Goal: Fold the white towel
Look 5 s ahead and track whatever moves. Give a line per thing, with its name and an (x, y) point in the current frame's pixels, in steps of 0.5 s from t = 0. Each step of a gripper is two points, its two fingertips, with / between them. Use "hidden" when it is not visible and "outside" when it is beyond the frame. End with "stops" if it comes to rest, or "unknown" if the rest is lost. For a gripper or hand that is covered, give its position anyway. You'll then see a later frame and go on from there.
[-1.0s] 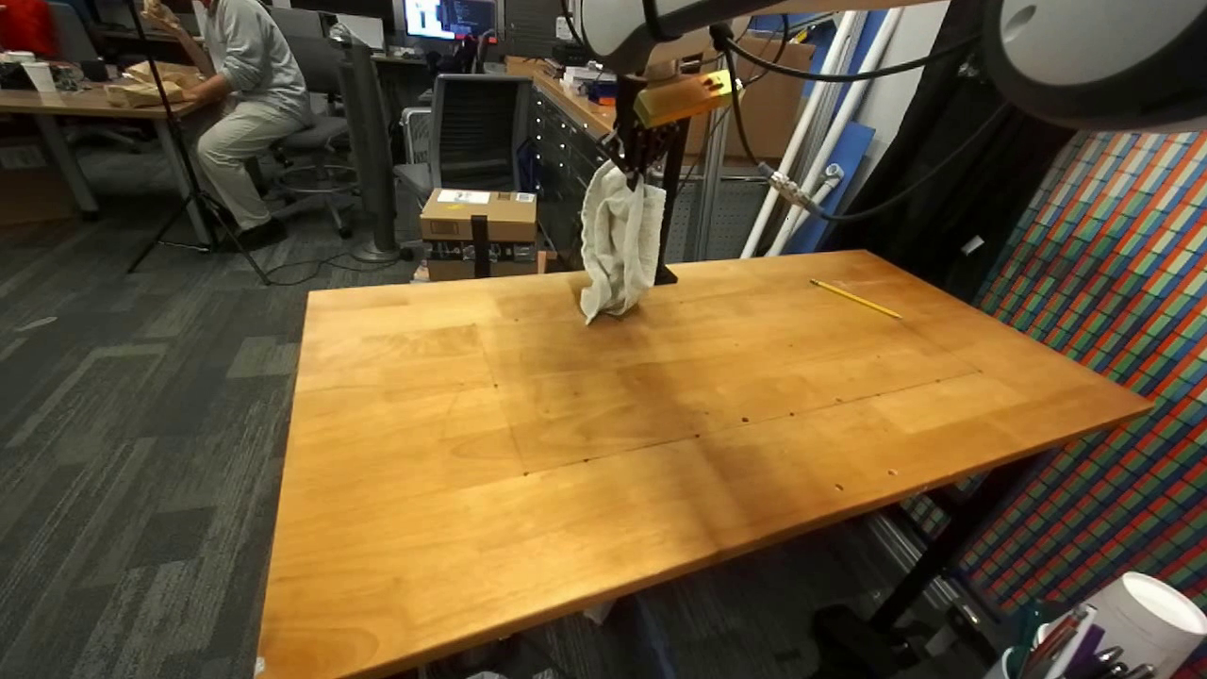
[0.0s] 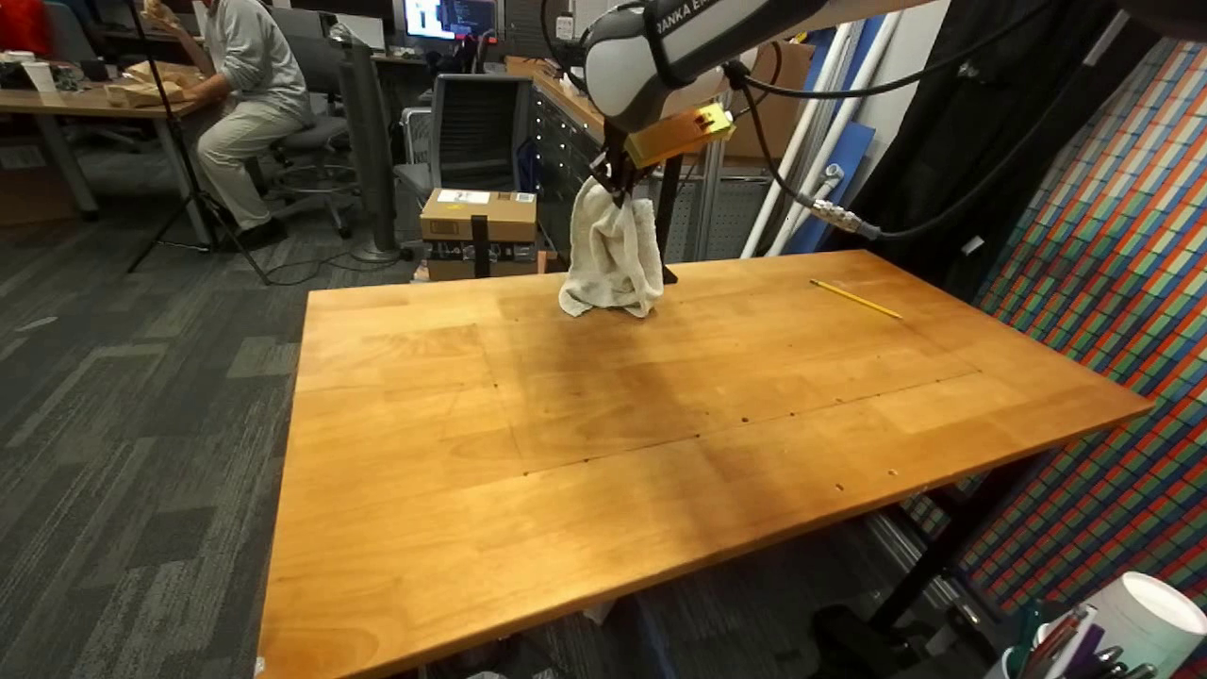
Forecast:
white towel: (613, 251) (622, 256) (619, 280) (622, 314) (625, 322) stops
gripper: (625, 203)/(621, 204) (648, 210)/(645, 212) (631, 231)/(627, 233) (622, 296)/(618, 299) (654, 323)/(650, 325) (671, 338)/(667, 341) (694, 326)/(668, 339) (715, 285)/(667, 307) (726, 230)/(673, 250) (754, 217)/(694, 226) (821, 230)/(755, 224)

